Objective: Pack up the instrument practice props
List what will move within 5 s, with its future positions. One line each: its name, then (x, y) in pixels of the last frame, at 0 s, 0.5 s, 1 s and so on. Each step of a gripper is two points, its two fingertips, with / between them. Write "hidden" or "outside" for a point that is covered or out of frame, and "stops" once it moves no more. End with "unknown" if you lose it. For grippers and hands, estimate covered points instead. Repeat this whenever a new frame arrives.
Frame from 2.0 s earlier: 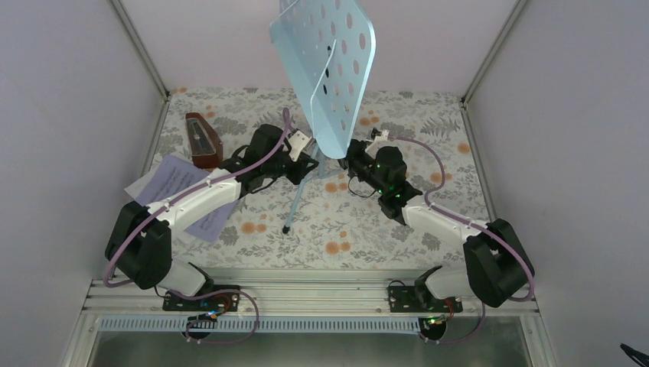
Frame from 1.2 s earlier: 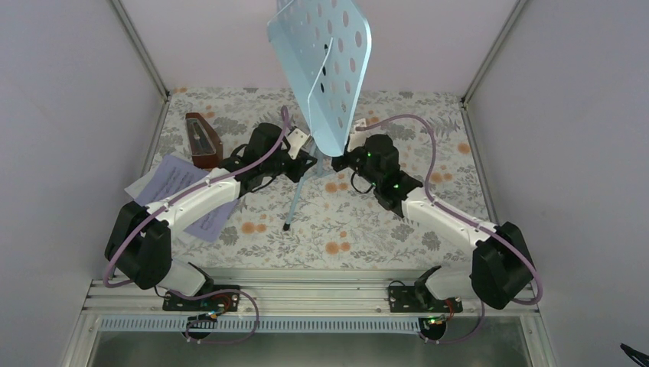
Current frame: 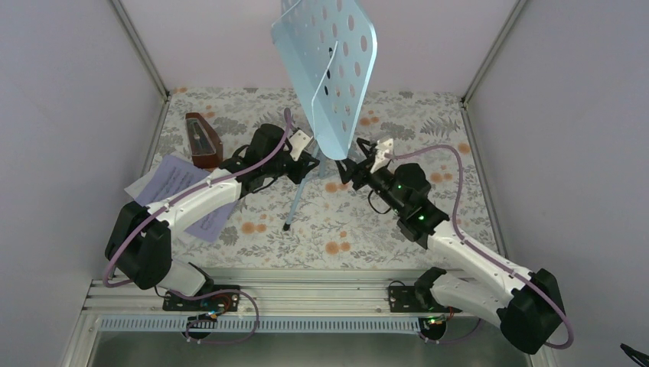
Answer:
robot's right gripper: (334, 152)/(357, 140) (337, 141)/(345, 154) (332, 133)/(335, 148) (330, 134)/(333, 145) (330, 138)/(331, 143) (333, 133)/(337, 144) (341, 102)/(352, 100) (319, 108)/(324, 100) (321, 98)/(322, 96) (322, 105)/(324, 102) (324, 111)/(325, 108)

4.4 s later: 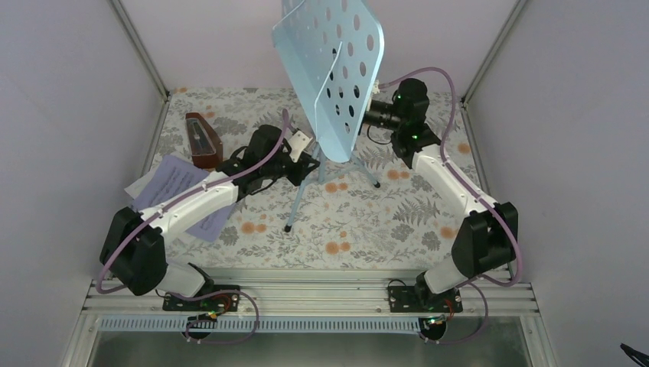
light blue music stand: (328, 91) (336, 89) (339, 88) (339, 86) (343, 88) (345, 91) (346, 94) (347, 92) (348, 91) (352, 94) (356, 126)
robot's left gripper: (315, 159)/(318, 162) (318, 155)/(321, 158) (320, 155)/(323, 157) (322, 156)/(325, 158) (324, 161)/(327, 164) (314, 150)/(328, 163) (316, 146)/(335, 165) (326, 148)/(335, 159) (326, 148)/(335, 159) (319, 157)/(328, 167) (304, 181)/(315, 189)
robot's right gripper: (322, 104)/(324, 101) (324, 110)/(325, 107) (324, 111)/(326, 108) (326, 113)/(327, 110) (329, 119)/(331, 116) (328, 123)/(329, 121) (328, 124)/(330, 121) (329, 123)/(331, 121) (329, 123)/(331, 121) (331, 134)/(340, 122) (366, 144)/(392, 146)

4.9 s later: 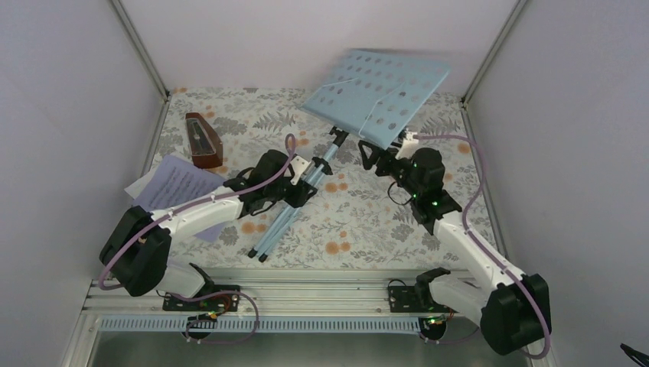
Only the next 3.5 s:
light blue music stand: (360, 126) (331, 126) (346, 133) (361, 140) (377, 147) stops
robot's left gripper: (305, 181)/(315, 188) (293, 182)/(305, 187) (308, 190)/(317, 200) (328, 175)/(336, 185) (342, 154)/(358, 172) (319, 136)/(342, 155) (200, 148)/(230, 147) (177, 177)/(208, 168)
robot's right gripper: (361, 141)/(385, 142) (407, 149)/(434, 164) (449, 143)/(477, 164) (440, 133)/(471, 151) (438, 135)/(470, 152) (411, 126)/(447, 133) (433, 132)/(462, 145) (424, 160)/(454, 168)

